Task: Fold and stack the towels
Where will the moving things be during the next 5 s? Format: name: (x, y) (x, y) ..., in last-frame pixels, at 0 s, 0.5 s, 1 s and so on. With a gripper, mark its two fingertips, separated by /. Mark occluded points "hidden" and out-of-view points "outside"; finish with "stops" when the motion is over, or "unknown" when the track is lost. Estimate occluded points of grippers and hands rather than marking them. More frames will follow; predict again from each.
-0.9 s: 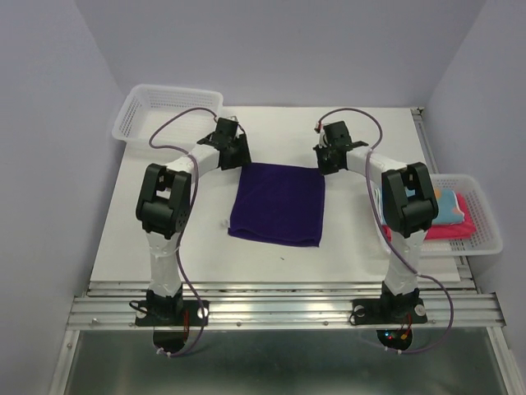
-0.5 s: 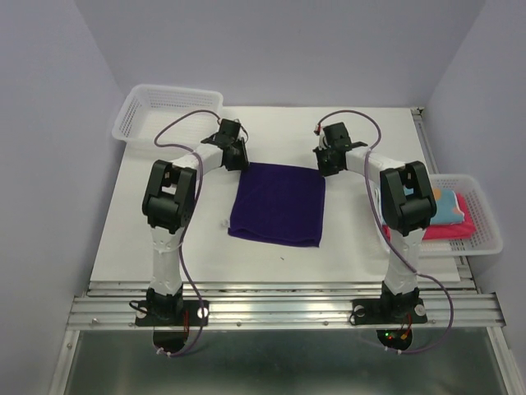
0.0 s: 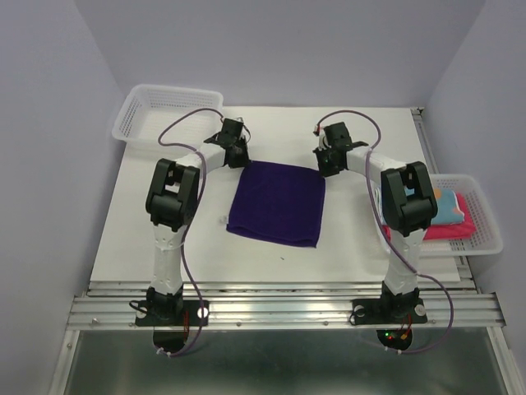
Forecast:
purple towel: (278, 204) (277, 207) (276, 217) (275, 224) (275, 226) (275, 226) (275, 227) (275, 227) (275, 228) (287, 222) (334, 213)
robot's left gripper: (248, 165)/(248, 165) (243, 169)/(243, 169) (239, 195)/(239, 195) (235, 210)/(235, 210) (233, 217)/(233, 217) (209, 229)/(228, 217) (228, 206)/(249, 198) (241, 233)/(262, 228) (232, 239)/(253, 233) (223, 225)/(245, 217) (215, 221)/(239, 213)
robot's right gripper: (320, 176)/(320, 176) (319, 178)/(319, 178) (317, 204)/(317, 204) (316, 220)/(316, 220) (315, 233)/(315, 233) (308, 249)/(327, 248) (305, 226)/(327, 229) (304, 229)/(327, 233) (307, 234)/(317, 236) (326, 221)/(326, 221) (366, 195)/(366, 195)

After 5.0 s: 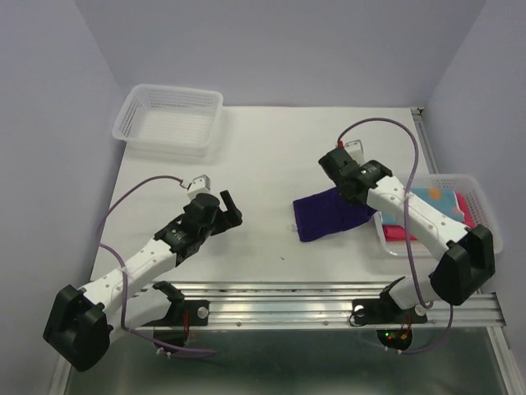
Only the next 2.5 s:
purple towel: (334, 213) (373, 207) (390, 203) (409, 205) (417, 204) (421, 207)
robot's right gripper: (366, 195)/(366, 195) (413, 190)/(413, 190) (444, 179)/(444, 179) (459, 189)/(459, 189) (469, 182)/(469, 182) (457, 184)/(490, 179)

